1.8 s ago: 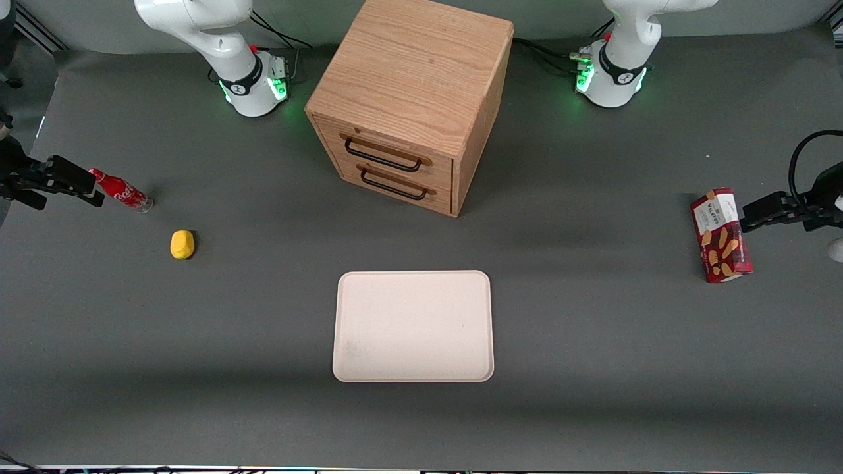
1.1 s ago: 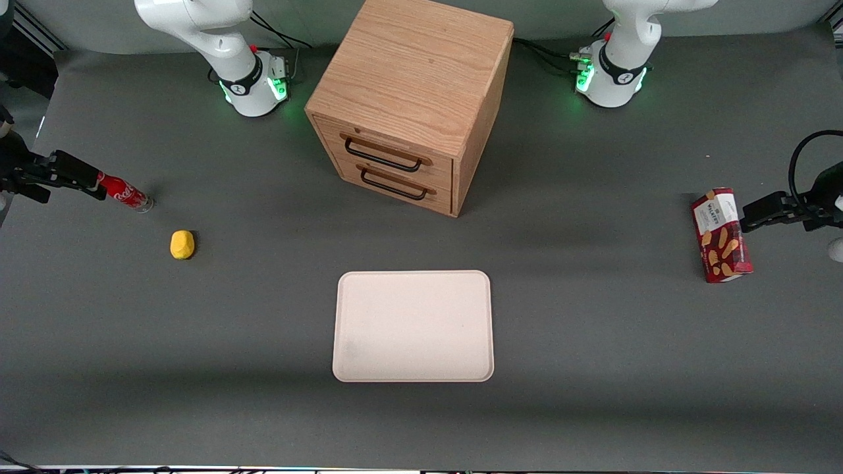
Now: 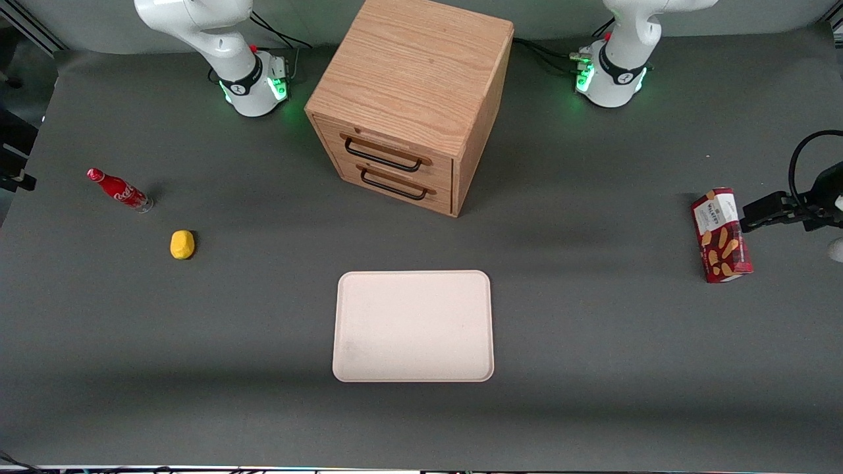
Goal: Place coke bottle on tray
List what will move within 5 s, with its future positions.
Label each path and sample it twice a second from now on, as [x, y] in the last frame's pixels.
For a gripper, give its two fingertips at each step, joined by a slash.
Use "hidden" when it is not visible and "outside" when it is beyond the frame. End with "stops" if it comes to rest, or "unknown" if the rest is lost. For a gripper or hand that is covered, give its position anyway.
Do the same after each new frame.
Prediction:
gripper: outside/[33, 186] outside outside/[7, 120] outside/[20, 129] [18, 162]/[58, 155] [46, 169]/[83, 167] [60, 174]/[96, 174] [69, 174]/[104, 175] [74, 176]/[109, 177] [81, 178]/[110, 178] [93, 179]/[105, 179]

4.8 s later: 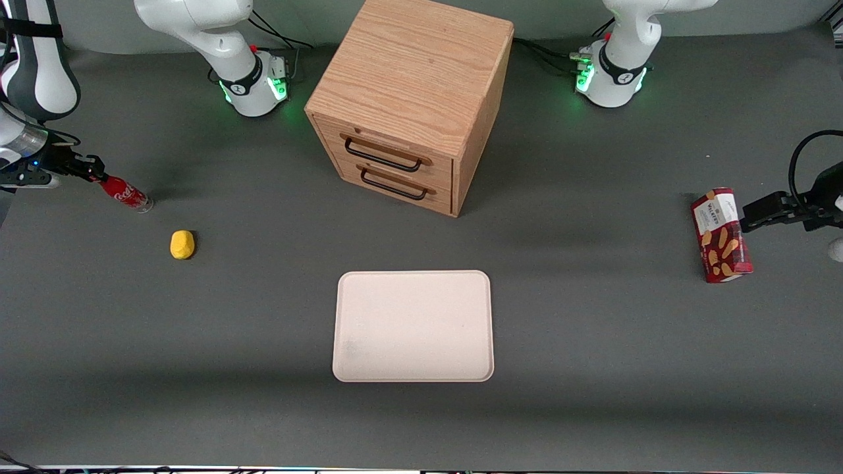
red coke bottle: [121, 191] [114, 188] [98, 183] [53, 168] [20, 160] [78, 200] [178, 235] [249, 260] [292, 285] [333, 310] [344, 320]
gripper: [92, 179]/[105, 179] [94, 178]/[105, 178] [62, 172]/[74, 172] [1, 148]/[16, 147] outside [17, 178]/[36, 175] [137, 228]/[154, 226] [251, 241]/[267, 243] [289, 250]/[304, 252] [309, 298]/[323, 301] [323, 311]/[337, 314]

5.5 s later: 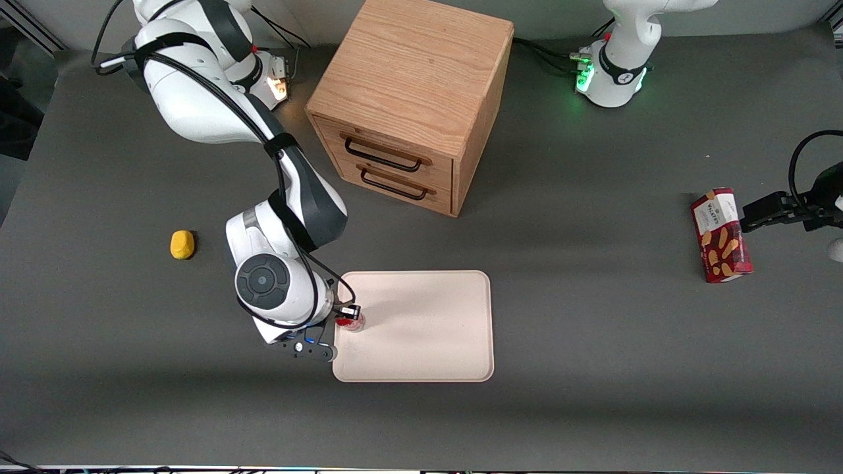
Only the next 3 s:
gripper: [331, 311]/[345, 314] [321, 311]/[351, 317] [265, 251]/[314, 260] [179, 186]/[234, 195] [84, 187]/[140, 186] [66, 214]/[118, 211] [60, 217]/[113, 213]

